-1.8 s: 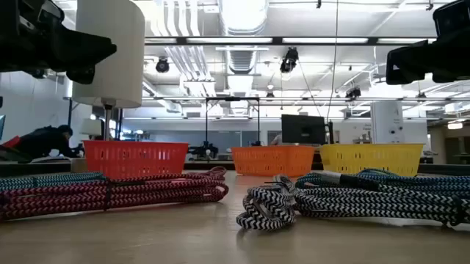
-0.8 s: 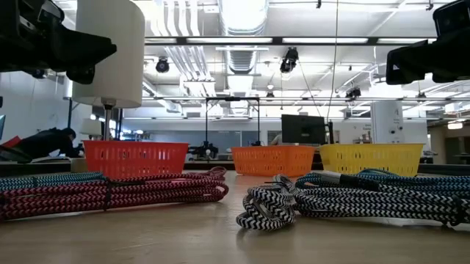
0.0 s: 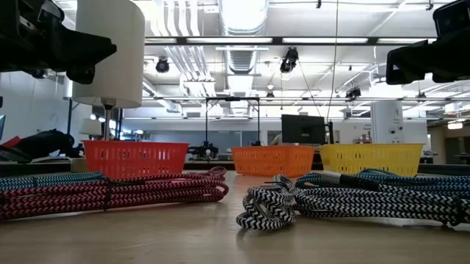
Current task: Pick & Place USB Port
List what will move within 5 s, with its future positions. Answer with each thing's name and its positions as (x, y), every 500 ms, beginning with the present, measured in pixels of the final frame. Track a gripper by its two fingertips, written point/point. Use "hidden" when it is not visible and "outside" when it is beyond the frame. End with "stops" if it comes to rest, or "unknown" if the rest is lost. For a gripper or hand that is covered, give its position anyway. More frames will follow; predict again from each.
robot's left gripper: (114, 54)/(110, 50) (114, 54)/(110, 50) (114, 54)/(110, 50) (114, 54)/(110, 50) (114, 54)/(110, 50) (114, 54)/(110, 50) (114, 54)/(110, 50) (114, 54)/(110, 50) (113, 32)/(109, 26) (113, 29)/(108, 21) (123, 23)/(117, 11)
robot's right gripper: (400, 56)/(393, 58) (401, 56)/(392, 58) (400, 56)/(393, 58) (401, 56)/(392, 58) (400, 56)/(393, 58) (401, 56)/(392, 58) (401, 56)/(392, 58) (401, 56)/(392, 58) (401, 54)/(392, 57) (402, 7)/(393, 13) (385, 10)/(376, 18)

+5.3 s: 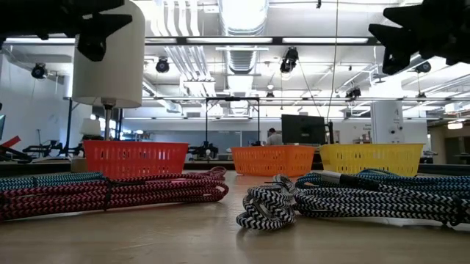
black-and-white braided cable: hidden hidden hidden hidden hidden hidden hidden (7, 96) (118, 76) (119, 117) (141, 117)
red plastic basket: (136, 161) (136, 161) (136, 161) (136, 161) (136, 161) (136, 161) (136, 161) (136, 161) (136, 161) (135, 161) (151, 161)
robot's left gripper: (137, 28)/(131, 15) (164, 34)/(161, 23) (155, 32)/(149, 15) (30, 64)/(31, 35) outside outside outside outside (142, 62)/(142, 62) (145, 111)/(145, 111) (162, 103)/(163, 104)
robot's right gripper: (381, 15)/(368, 28) (361, 5)/(348, 21) outside/(312, 4) (284, 36)/(284, 41) (261, 32)/(261, 35) (247, 37)/(247, 38) (249, 36)/(249, 37) (251, 39)/(251, 42) (257, 49)/(258, 53) (266, 61)/(267, 66) (267, 63)/(268, 68)

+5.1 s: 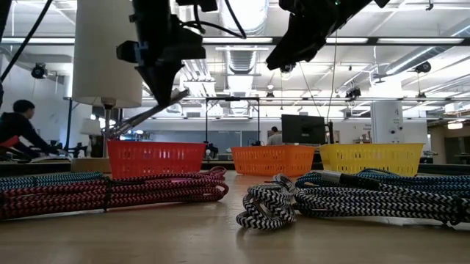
black-and-white braided cable: (146, 115) (145, 137) (144, 151) (143, 156) stops
teal braided cable: (43, 184) (43, 184) (43, 184) (43, 184) (43, 184) (43, 184) (49, 185) (48, 185) (57, 186) (67, 186) (69, 186)
red plastic basket: (156, 161) (141, 161) (135, 161) stops
robot's left gripper: (165, 104)/(166, 104) (162, 128)/(163, 128) (166, 138)/(171, 139) (179, 102)/(182, 102) (110, 90)/(112, 87) (56, 142)/(59, 139) (49, 181)/(52, 179) (63, 174)/(67, 171) (75, 181)/(79, 177) (101, 173)/(107, 163) (102, 180)/(109, 171)
robot's right gripper: (267, 63)/(268, 68) (269, 65)/(269, 69) (269, 65)/(269, 69) (272, 69)/(272, 73) (275, 75)/(276, 79) stops

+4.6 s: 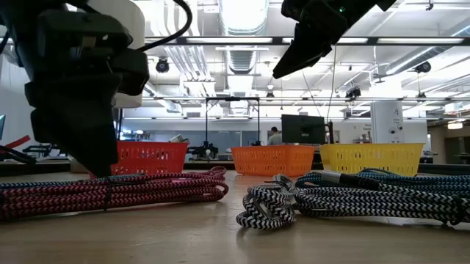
teal braided cable: (69, 186) (69, 186) (120, 141) (180, 97) (256, 74) (279, 116) (274, 144) (264, 154) stops
orange plastic basket: (273, 161) (273, 161) (273, 161) (273, 161) (273, 161) (273, 161) (266, 161) (261, 161) stops
robot's left gripper: (107, 170)/(113, 158) (105, 181)/(111, 172) (118, 170)/(119, 169) (221, 79)/(221, 78) (273, 56)/(273, 56) (289, 114)/(289, 114) (278, 133)/(278, 133) (271, 140)/(272, 141) (270, 125)/(272, 126) (257, 113)/(260, 112) (241, 118)/(243, 115)
robot's right gripper: (274, 74)/(274, 77) (274, 74)/(274, 77) (274, 74)/(274, 77) (295, 61)/(294, 66) (323, 71)/(321, 76) (325, 71)/(323, 75) (326, 73)/(324, 77) (326, 73)/(324, 77) (326, 74)/(324, 77) (327, 80)/(324, 83) (321, 73)/(319, 77)

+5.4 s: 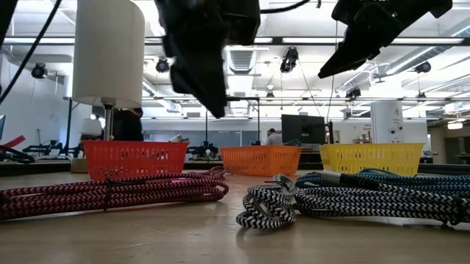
red braided cable: (105, 196) (105, 196) (118, 167) (132, 139) (145, 110) (205, 29) (225, 25) (234, 31) (250, 44) (267, 58) (319, 85)
robot's left gripper: (217, 114)/(219, 107) (157, 145)/(158, 137) (155, 176)/(155, 168) (141, 206)/(140, 204) (195, 98)/(195, 97) (224, 6)/(224, 6) (236, 11)/(236, 11) (241, 16)/(241, 15) (246, 17)/(247, 16) (245, 19)/(249, 15) (235, 14)/(239, 11)
robot's right gripper: (321, 73)/(319, 77) (321, 74)/(319, 78) (321, 74)/(319, 78) (322, 74)/(319, 77) (308, 55)/(306, 59) (286, 3)/(278, 14) (257, 1)/(252, 14) (256, 1)/(251, 13) (254, 3)/(253, 7) (256, 16)/(256, 16) (321, 67)/(321, 67)

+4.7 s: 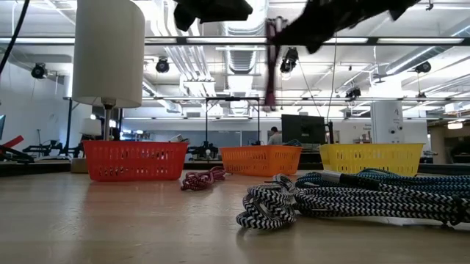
red braided cable: (273, 63) (349, 99) (363, 116) (375, 127) (375, 137) (372, 147) (372, 152) stops
red braided cable: (204, 178) (204, 178) (204, 178) (204, 178) (204, 178) (204, 178) (204, 178) (204, 178) (204, 178) (205, 178) (214, 176)
robot's left gripper: (243, 16)/(248, 11) (232, 23)/(236, 21) (228, 37)/(232, 36) (221, 52)/(225, 52) (218, 61)/(221, 61) (218, 61)/(221, 61) (219, 63)/(223, 61) (206, 78)/(206, 75) (209, 109)/(201, 110) (213, 153)/(190, 162) (214, 176)/(197, 185)
robot's right gripper: (275, 40)/(275, 40) (337, 82)/(337, 82) (348, 106)/(348, 106) (358, 124)/(358, 124) (356, 139)/(355, 139) (354, 141)/(349, 140) (341, 121)/(334, 120) (305, 107)/(297, 109) (309, 113)/(302, 114) (310, 110)/(303, 112) (313, 114)/(306, 115)

